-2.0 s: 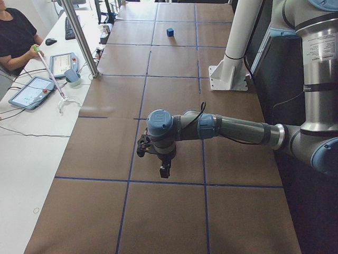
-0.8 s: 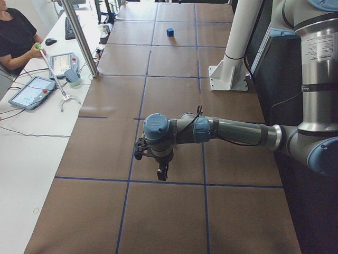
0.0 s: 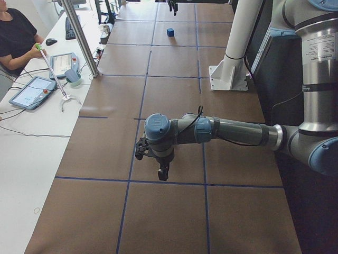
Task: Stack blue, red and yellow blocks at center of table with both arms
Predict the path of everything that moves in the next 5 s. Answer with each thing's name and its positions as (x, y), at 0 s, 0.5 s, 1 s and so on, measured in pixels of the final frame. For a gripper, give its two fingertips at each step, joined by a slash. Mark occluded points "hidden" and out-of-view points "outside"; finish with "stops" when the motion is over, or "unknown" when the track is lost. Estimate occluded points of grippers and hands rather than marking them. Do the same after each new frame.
blue block: (170, 32) (170, 32) (170, 32) (169, 33) (169, 33) (168, 34) (169, 48) (170, 64) (170, 69) (171, 74) (171, 75)
robot's left gripper: (166, 178)/(170, 159) (166, 177)/(170, 158) (165, 176)/(170, 157) (165, 176)/(169, 157) (165, 176)/(169, 157) (165, 174)/(169, 156) (164, 172)/(169, 153) (164, 169)/(169, 151) stops
robot's right gripper: (174, 16)/(170, 12) (171, 25)/(166, 21) (173, 31)/(168, 26) (173, 33)/(169, 28) (172, 36)/(168, 32) (169, 36)/(166, 33) (169, 52)/(167, 48) (168, 71)/(168, 67) (168, 77)/(169, 72) stops

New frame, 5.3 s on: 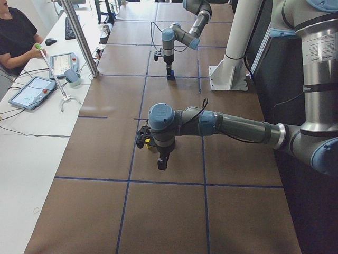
red block: hidden (170, 139) (170, 139) (170, 139) (170, 138) (171, 138) hidden hidden hidden (170, 67) (170, 68)
robot's left gripper: (165, 167)/(170, 149) (163, 155)/(168, 138) (164, 142)/(172, 130) (165, 144)/(174, 133) (165, 142)/(173, 131) (167, 142)/(173, 134) (165, 119)/(167, 112) (169, 86)/(170, 79) (170, 70)/(170, 65) stops
robot's right gripper: (168, 77)/(169, 70) (165, 61)/(166, 56) (171, 45)/(171, 41) (172, 43)/(173, 39) (172, 44)/(173, 40) (172, 44)/(173, 40) (171, 43)/(172, 39) (169, 36)/(169, 32) (168, 33)/(168, 28) stops

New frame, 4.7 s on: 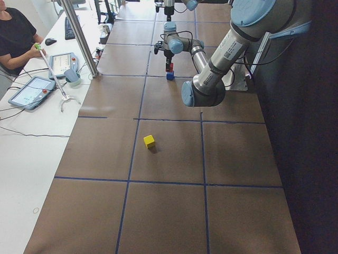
robot's left gripper: (169, 71)/(170, 67) (169, 72)/(170, 67) (169, 73)/(171, 68) (168, 70)/(170, 62) (165, 71)/(168, 62) (154, 90)/(162, 82) (139, 115)/(150, 107) (136, 137)/(148, 128) (140, 145)/(152, 135) stops

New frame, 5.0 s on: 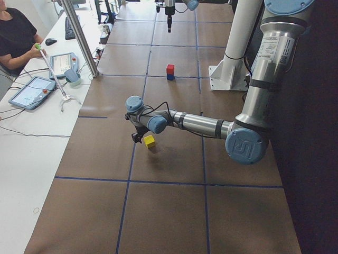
yellow block: (149, 141) (149, 141) (150, 137) (151, 129) (153, 122) (161, 92) (168, 75) (172, 67) (174, 64) stops
robot's left gripper: (142, 143)/(154, 134) (145, 142)/(157, 133) (149, 144)/(160, 135) (151, 143)/(159, 137) (151, 126)/(157, 120) (159, 95)/(163, 89) (165, 75)/(168, 69) (171, 68)/(173, 63) stops

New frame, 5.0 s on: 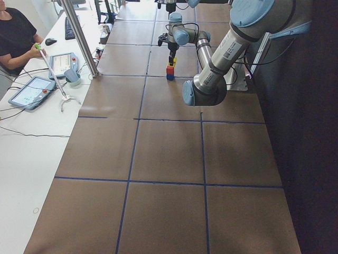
robot's left gripper: (172, 66)/(173, 61) (171, 66)/(172, 61) (170, 66)/(171, 62) (165, 64)/(168, 56) (167, 69)/(170, 60) (167, 94)/(172, 83) (161, 131)/(169, 117) (162, 178)/(170, 160) (164, 191)/(169, 171) (163, 186)/(167, 167) (160, 181)/(166, 162)
robot's right gripper: (170, 29)/(170, 25) (170, 29)/(170, 25) (170, 29)/(170, 25) (170, 29)/(170, 25) (169, 26)/(169, 22) (169, 14)/(169, 10) (172, 4)/outside (177, 2)/outside (181, 3)/outside (181, 3)/outside (178, 3)/outside

